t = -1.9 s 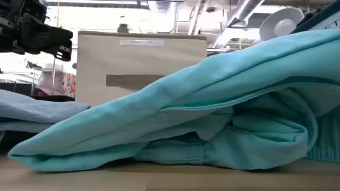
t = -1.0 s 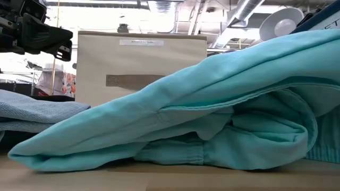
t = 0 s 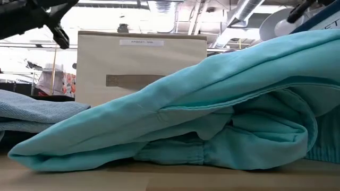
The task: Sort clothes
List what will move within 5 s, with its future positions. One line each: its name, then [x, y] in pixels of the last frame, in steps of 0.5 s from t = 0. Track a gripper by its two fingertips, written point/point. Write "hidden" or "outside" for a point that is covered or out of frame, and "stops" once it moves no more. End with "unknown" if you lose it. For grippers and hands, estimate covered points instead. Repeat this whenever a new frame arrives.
turquoise garment: [205, 106] [205, 106] [205, 106] [205, 106] [205, 106] [204, 104] [195, 100] [194, 89] [212, 54] hidden hidden
robot's right gripper: outside outside outside outside [169, 51]/[188, 67] [179, 122]/[199, 123] [173, 147]/[188, 146] [178, 120]/[179, 120] [174, 23]/[174, 23] outside outside

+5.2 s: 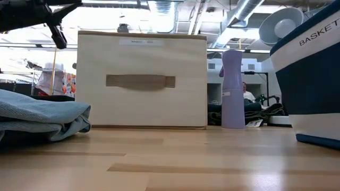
turquoise garment: hidden [160, 5] [142, 33] hidden hidden hidden hidden hidden hidden hidden hidden
robot's left gripper: [82, 1]/[81, 0] outside outside outside outside [82, 2]/[81, 1] [82, 5]/[81, 4] stops
robot's right gripper: outside outside [150, 0]/[159, 11] outside outside outside [5, 10]/[42, 34] [35, 59]/[72, 76] [45, 84]/[82, 96] [50, 95]/[87, 105] [41, 109]/[77, 121]

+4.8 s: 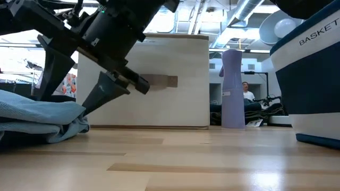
light blue jeans: [35, 118] [33, 121] [32, 121] [33, 95] [35, 50] [71, 56] [89, 63] [103, 79] [118, 83] [124, 89] [130, 95]
robot's left gripper: [81, 6]/[81, 5] [82, 7]/[81, 6] [82, 9]/[82, 8] [82, 10]/[82, 9] [82, 10]/[82, 9] outside outside stops
robot's right gripper: [41, 102]/[79, 114] [38, 117]/[75, 130] [51, 123]/[60, 127] [50, 109]/[50, 109] [61, 12]/[61, 12] outside outside outside outside outside outside

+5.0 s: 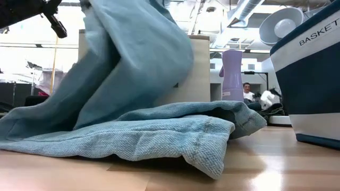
light blue jeans: [130, 95] [137, 100] [141, 103] [142, 104] [142, 104] [142, 104] [142, 104] [143, 105] [142, 105] [127, 102] [120, 101]
beige fabric bin: [143, 80] [144, 80] [144, 80] [144, 80] [144, 80] [144, 80] [144, 80] [145, 81] [144, 81] [137, 75] [135, 75]
robot's right gripper: outside [162, 9]/[164, 10] outside/[173, 7] outside outside outside [170, 16]/[178, 21] [172, 46]/[181, 46] [177, 46]/[178, 46] [167, 21]/[167, 21] outside

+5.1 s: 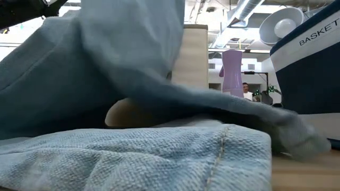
light blue jeans: [120, 101] [124, 104] [127, 106] [127, 106] [126, 106] [126, 106] [126, 108] [125, 111] [122, 110] [115, 104] [107, 100]
robot's left gripper: outside outside outside outside outside outside outside [80, 1]/[80, 0] [81, 2]/[81, 1] stops
robot's right gripper: outside outside [121, 38]/[132, 45] outside outside outside [130, 30]/[128, 22] [132, 61]/[123, 43] [133, 62]/[128, 52] [124, 35]/[124, 35] outside

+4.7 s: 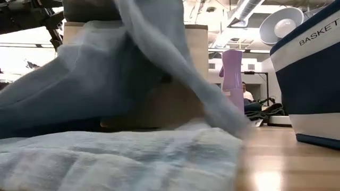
light blue jeans: [112, 101] [103, 98] [101, 100] [101, 101] [101, 101] [101, 101] [101, 101] [101, 101] [93, 99] [78, 96] [66, 69]
beige fabric bin: [134, 77] [134, 77] [134, 77] [134, 77] [134, 77] [134, 77] [134, 77] [134, 77] [134, 76] [125, 72] [121, 70]
robot's left gripper: [82, 5]/[81, 4] [82, 5]/[81, 4] [82, 4]/[81, 3] [82, 4]/[81, 3] [82, 4]/[81, 3] [82, 4]/[81, 3] [82, 5]/[81, 4] [81, 4]/[81, 3] [81, 4]/[81, 3] [81, 4]/[81, 3] outside
robot's right gripper: outside outside outside [144, 15]/[149, 16] outside outside [99, 9]/[129, 39] [102, 32]/[127, 55] [103, 32]/[105, 33] outside outside

